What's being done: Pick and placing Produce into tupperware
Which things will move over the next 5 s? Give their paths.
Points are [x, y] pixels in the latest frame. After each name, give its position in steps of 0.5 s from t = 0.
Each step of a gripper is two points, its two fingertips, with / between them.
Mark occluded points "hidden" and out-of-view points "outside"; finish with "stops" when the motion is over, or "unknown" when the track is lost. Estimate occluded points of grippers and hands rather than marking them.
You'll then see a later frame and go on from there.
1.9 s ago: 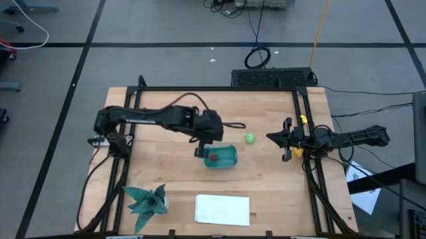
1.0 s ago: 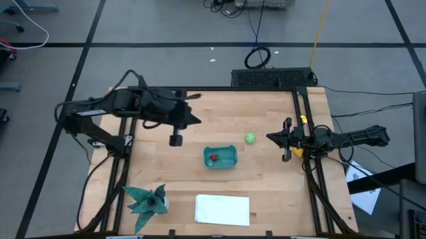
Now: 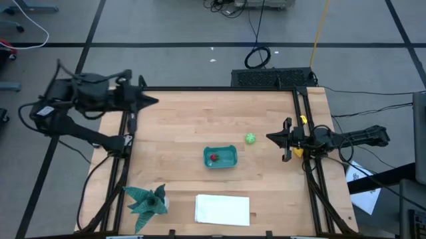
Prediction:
robot's left gripper: [158, 100]/[158, 100] [145, 109]/[145, 109] [162, 121]/[162, 121] [165, 129]/[165, 129] [169, 130]/[169, 130] [173, 131]/[173, 131] [174, 136]/[174, 136] [174, 143]/[174, 144] stops
robot's right gripper: [267, 135]/[267, 135] [267, 135]/[267, 135] [267, 135]/[267, 135] [267, 135]/[267, 135] [267, 135]/[267, 135] [267, 135]/[267, 135] [266, 136]/[266, 136] [265, 136]/[265, 136] [265, 126]/[265, 126] [263, 114]/[263, 114] [255, 109]/[255, 109]

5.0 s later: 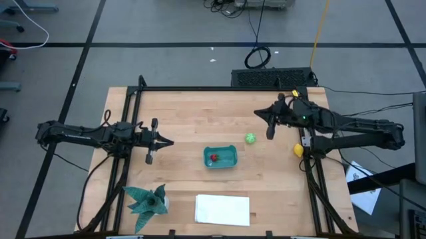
robot's right gripper: [255, 110]/[255, 110] [252, 106]/[252, 106] [250, 114]/[250, 114] [251, 120]/[251, 120] [250, 125]/[250, 122] [250, 135]/[249, 125] [252, 141]/[252, 129] stops

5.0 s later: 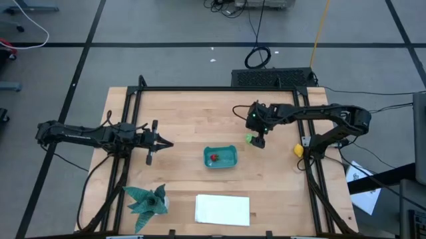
green toy cabbage: [250, 138] [250, 138] [250, 138] [250, 138] [249, 138] [246, 135] [243, 132] [238, 129] [238, 128] [240, 127] [246, 128]
robot's right gripper: [249, 142]/[251, 130] [248, 142]/[250, 131] [247, 146]/[248, 134] [247, 144]/[248, 135] [247, 143]/[247, 135] [245, 140]/[245, 131] [240, 138]/[240, 129] [235, 135]/[235, 126] [236, 135]/[235, 125] [238, 133]/[236, 122] [245, 137]/[242, 125]

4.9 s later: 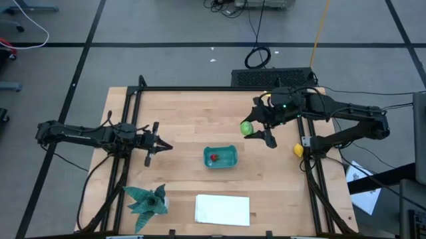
green toy cabbage: [246, 128] [246, 129] [246, 129] [246, 130] [245, 131] [245, 132] [248, 132] [257, 128] [267, 122] [268, 126] [267, 127]
robot's right gripper: [245, 136]/[242, 124] [245, 137]/[242, 125] [244, 137]/[242, 125] [244, 138]/[241, 127] [243, 139]/[240, 128] [243, 139]/[240, 127] [245, 140]/[242, 128] [255, 134]/[252, 122] [263, 128]/[262, 116] [264, 133]/[263, 121] [264, 134]/[263, 122]

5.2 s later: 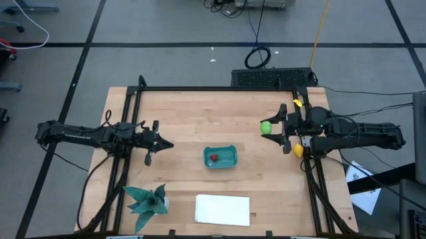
green toy cabbage: [266, 127] [262, 129] [262, 129] [261, 130] [260, 130] [260, 131] [258, 133] [252, 133] [250, 133] stops
robot's right gripper: [262, 133]/[261, 121] [258, 134]/[258, 124] [258, 134]/[258, 124] [257, 135]/[257, 124] [257, 135]/[257, 125] [256, 136]/[256, 125] [254, 137]/[254, 127] [247, 138]/[247, 128] stops

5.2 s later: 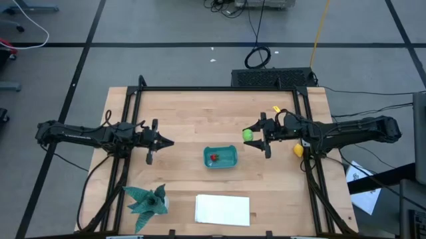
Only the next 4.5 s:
green toy cabbage: [248, 135] [237, 138] [230, 141] [227, 141] [224, 139] [222, 137] [223, 141] [223, 145] [224, 149] [225, 151]
robot's right gripper: [244, 140]/[243, 130] [234, 144]/[233, 134] [227, 148]/[226, 139] [226, 148]/[224, 139] [223, 146]/[222, 138] [220, 142]/[219, 133] [221, 147]/[219, 138] [224, 150]/[221, 142] [225, 153]/[221, 145] [226, 157]/[222, 149]

